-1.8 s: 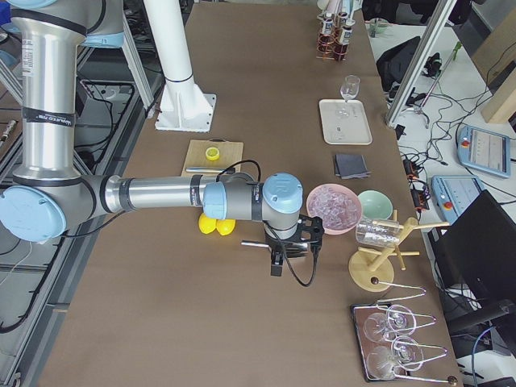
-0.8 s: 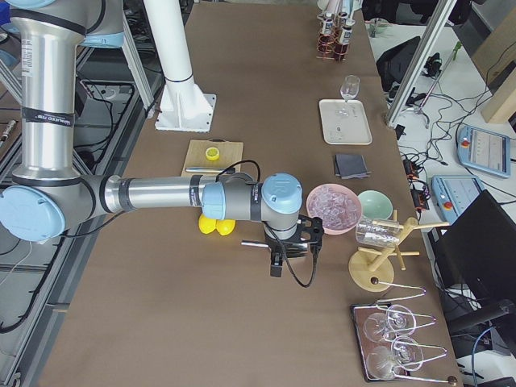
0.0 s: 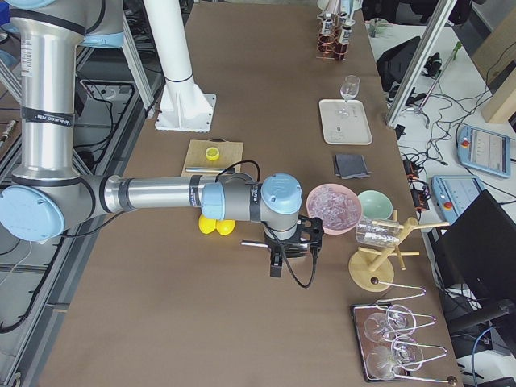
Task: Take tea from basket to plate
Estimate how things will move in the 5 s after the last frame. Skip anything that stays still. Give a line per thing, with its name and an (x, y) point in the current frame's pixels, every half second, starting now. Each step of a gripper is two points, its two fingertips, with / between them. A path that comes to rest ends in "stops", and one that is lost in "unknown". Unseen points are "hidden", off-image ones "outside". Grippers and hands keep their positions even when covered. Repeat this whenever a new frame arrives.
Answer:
copper wire basket: (333, 40) (325, 34) (323, 22) (304, 32) (281, 46) (261, 59) (262, 69) (255, 81) (262, 89) (268, 94) (269, 97)
tea bottle with white cap: (343, 42) (334, 38) (332, 25) (313, 35) (291, 50) (271, 64) (273, 72) (265, 86) (273, 93) (278, 97) (279, 101)
tea bottle with white cap: (326, 35) (317, 29) (315, 17) (296, 25) (275, 37) (255, 49) (254, 60) (247, 72) (254, 81) (260, 87) (261, 91)
tea bottle with white cap: (339, 31) (331, 25) (331, 12) (313, 20) (293, 32) (275, 44) (274, 51) (267, 66) (273, 73) (278, 78) (280, 81)
robot's left gripper: outside outside outside outside outside (271, 10)/(266, 10) (261, 25)/(257, 25) (264, 36)/(259, 35) (270, 43)/(265, 43) (274, 46)/(270, 46) (276, 56)/(271, 56)
robot's right gripper: (280, 243)/(277, 272) (280, 243)/(277, 272) (280, 243)/(277, 272) (279, 244)/(277, 273) (285, 240)/(288, 269) (301, 205)/(311, 229) (309, 163)/(323, 184) (300, 132)/(316, 150) (295, 116)/(313, 131) (292, 107)/(310, 118) (291, 98)/(309, 107)

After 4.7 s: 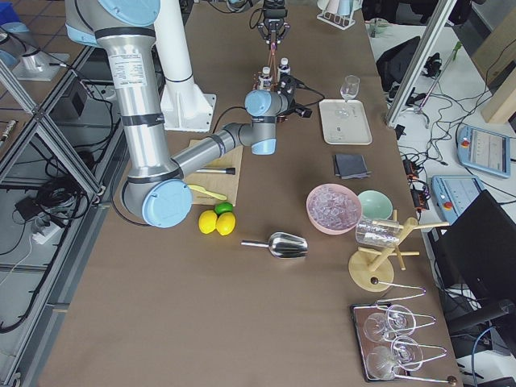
robot's right gripper: (292, 102)/(310, 112) (291, 96)/(309, 104) (291, 89)/(308, 97) (288, 84)/(304, 92) (284, 77)/(299, 86) (277, 77)/(291, 87) (272, 78)/(286, 88) (272, 79)/(285, 89) (277, 81)/(287, 88) (282, 81)/(287, 84) (283, 66)/(288, 70)

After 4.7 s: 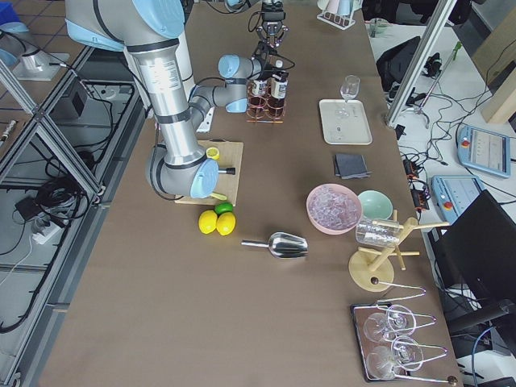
copper wire basket: (266, 99) (266, 99) (266, 99) (270, 99) (276, 95) (286, 80) (297, 66) (305, 54) (311, 45) (317, 36) (322, 32)
tea bottle with white cap: (277, 96) (281, 87) (287, 80) (311, 89) (332, 97) (340, 105) (349, 112) (352, 116) stops
tea bottle with white cap: (257, 94) (257, 94) (258, 93) (262, 92) (267, 88) (278, 72) (289, 57) (297, 45) (304, 37) (310, 29) (316, 26)
tea bottle with white cap: (277, 83) (277, 83) (277, 83) (280, 83) (285, 80) (295, 64) (305, 49) (313, 38) (319, 31) (325, 25) (330, 23)
robot's left gripper: (275, 55)/(270, 55) (275, 55)/(270, 55) (275, 55)/(270, 55) (275, 54)/(270, 54) (280, 47)/(275, 48) (288, 37)/(284, 37) (302, 19)/(297, 19) outside outside outside outside
robot's right gripper: (283, 73)/(288, 76) (286, 62)/(291, 65) (300, 49)/(305, 53) (324, 52)/(329, 56) (348, 72)/(353, 77) (368, 84)/(373, 89) (365, 90)/(369, 95) (364, 94)/(368, 99) (362, 98)/(366, 103) (360, 95)/(367, 104) (356, 89)/(366, 103)

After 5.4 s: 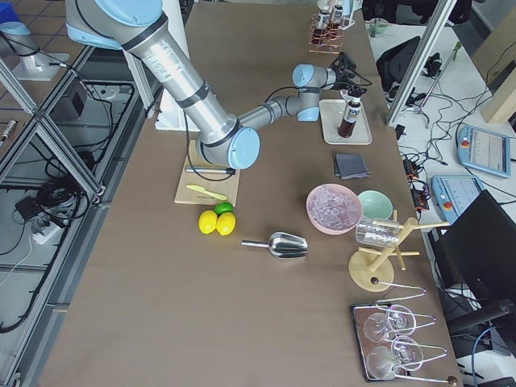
robot's right gripper: (355, 77)/(366, 91) (364, 70)/(376, 84) (370, 103)/(377, 121) (356, 150)/(356, 170) (317, 182)/(316, 204) (285, 223)/(283, 250) (283, 240)/(281, 267) (277, 246)/(274, 273) (276, 242)/(270, 270) stops

